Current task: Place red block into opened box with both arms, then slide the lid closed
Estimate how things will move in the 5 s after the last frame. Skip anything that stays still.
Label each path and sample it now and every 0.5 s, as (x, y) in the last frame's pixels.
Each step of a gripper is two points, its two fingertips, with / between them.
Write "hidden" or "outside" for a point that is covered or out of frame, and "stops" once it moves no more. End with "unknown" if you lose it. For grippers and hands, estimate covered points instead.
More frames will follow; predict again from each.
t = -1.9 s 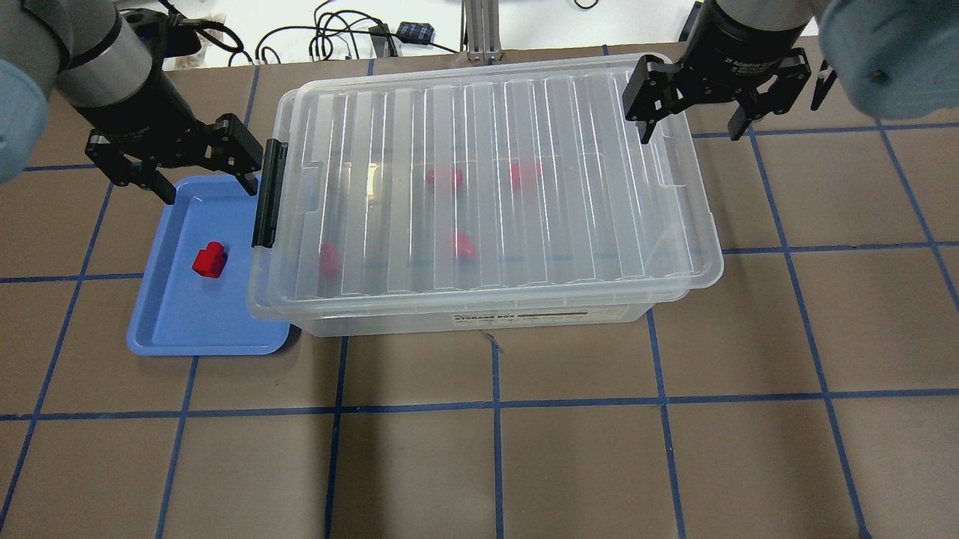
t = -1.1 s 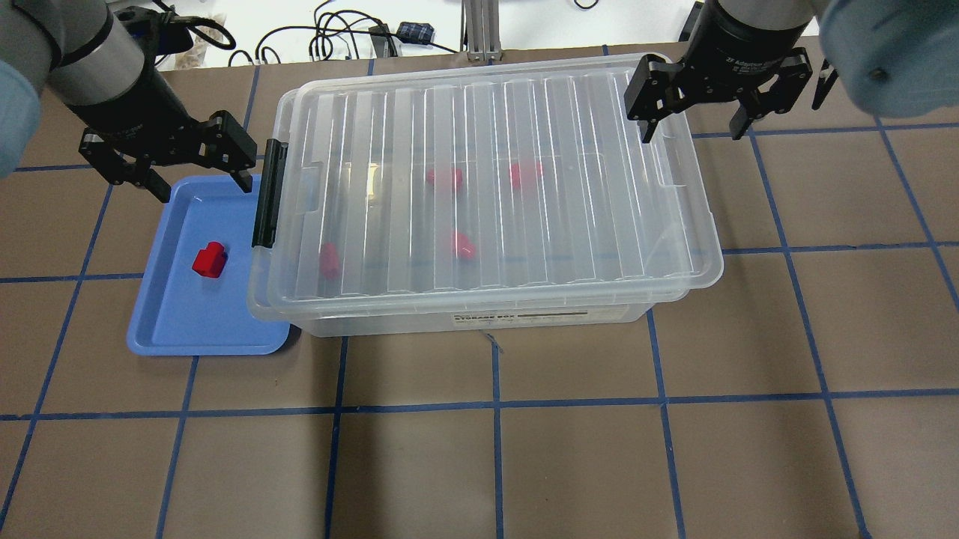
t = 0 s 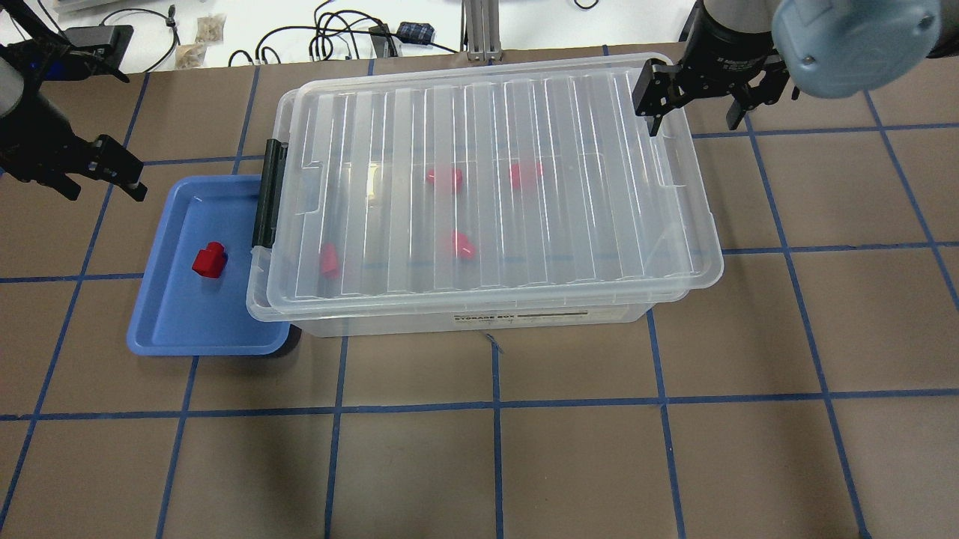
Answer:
red block: (210, 260) (210, 260) (210, 260) (210, 260) (210, 260) (207, 257) (188, 219) (176, 168) (238, 136) (308, 157) (340, 206)
clear ribbed plastic lid: (489, 184) (489, 184) (490, 184) (517, 181) (560, 180) (600, 178) (639, 178) (647, 178) stops
robot's left gripper: (81, 195)/(143, 195) (116, 220)/(171, 221) (153, 253)/(202, 255) (168, 264)/(214, 267) (179, 268)/(220, 271) (197, 271)/(210, 272) (185, 241)/(198, 242) (136, 173)/(152, 174) (216, 134)/(233, 133) (308, 170)/(326, 169) (340, 221)/(356, 220)
robot's right gripper: (655, 131)/(728, 125) (671, 136)/(735, 129) (674, 151)/(734, 145) (705, 148)/(766, 142) (744, 143)/(806, 135) (797, 144)/(860, 137) (834, 145)/(898, 139) (842, 144)/(907, 138) (844, 125)/(910, 118) (833, 99)/(911, 98) (760, 108)/(843, 114)

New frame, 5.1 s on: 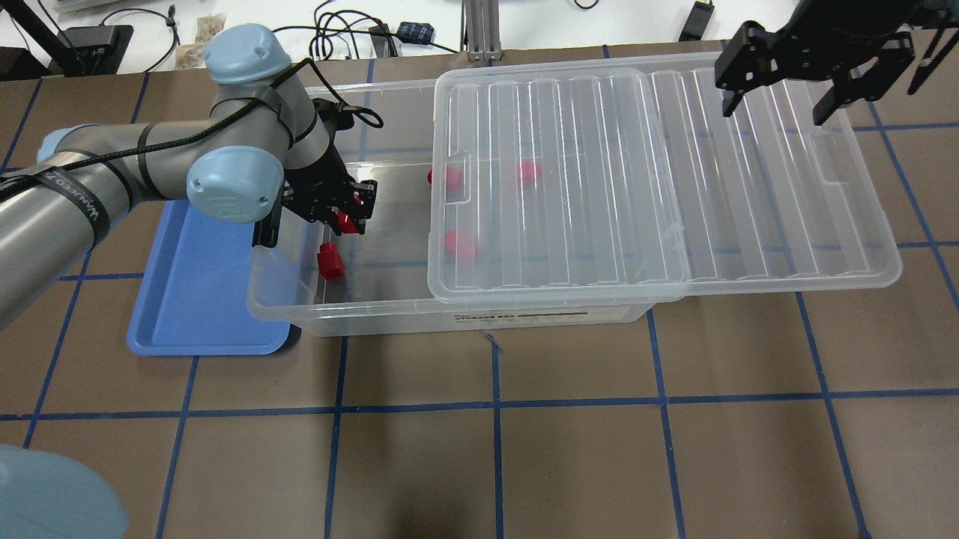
red block: (346, 219) (355, 233) (363, 243) stops
clear ribbed plastic lid: (647, 178) (647, 178) (647, 178) (647, 178) (647, 178) (647, 178) (647, 178) (647, 178) (643, 178) (621, 178) (572, 179)
robot's left gripper: (344, 231)/(360, 230) (354, 248)/(368, 246) (358, 256)/(372, 255) (343, 251)/(389, 246) (322, 203)/(376, 197) (245, 140)/(309, 132) (203, 148)/(274, 140) (204, 171)/(275, 165) (193, 178)/(266, 173) stops
robot's right gripper: (730, 111)/(813, 119) (677, 123)/(761, 130) (673, 124)/(757, 131) (673, 123)/(757, 130) (674, 123)/(757, 130) (675, 123)/(759, 129) (781, 121)/(864, 118) (897, 136)/outside (881, 154)/(947, 152) (833, 151)/(895, 148) (785, 147)/(845, 143)

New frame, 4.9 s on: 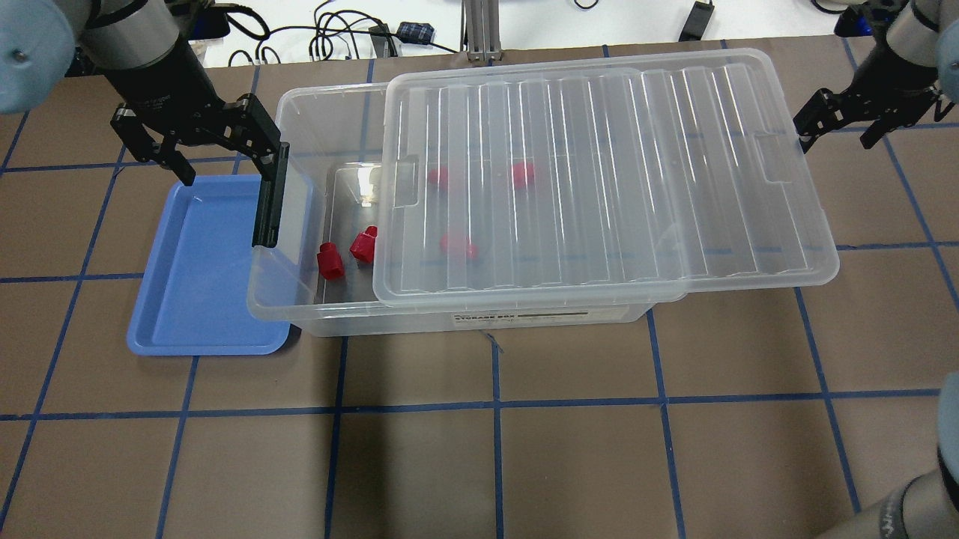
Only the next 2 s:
clear ribbed plastic lid: (592, 178) (531, 180) (503, 183) stops
robot's right gripper: (802, 148)/(863, 144) (737, 146)/(797, 141) (708, 146)/(768, 141) (712, 127)/(774, 121) (722, 95)/(796, 91)

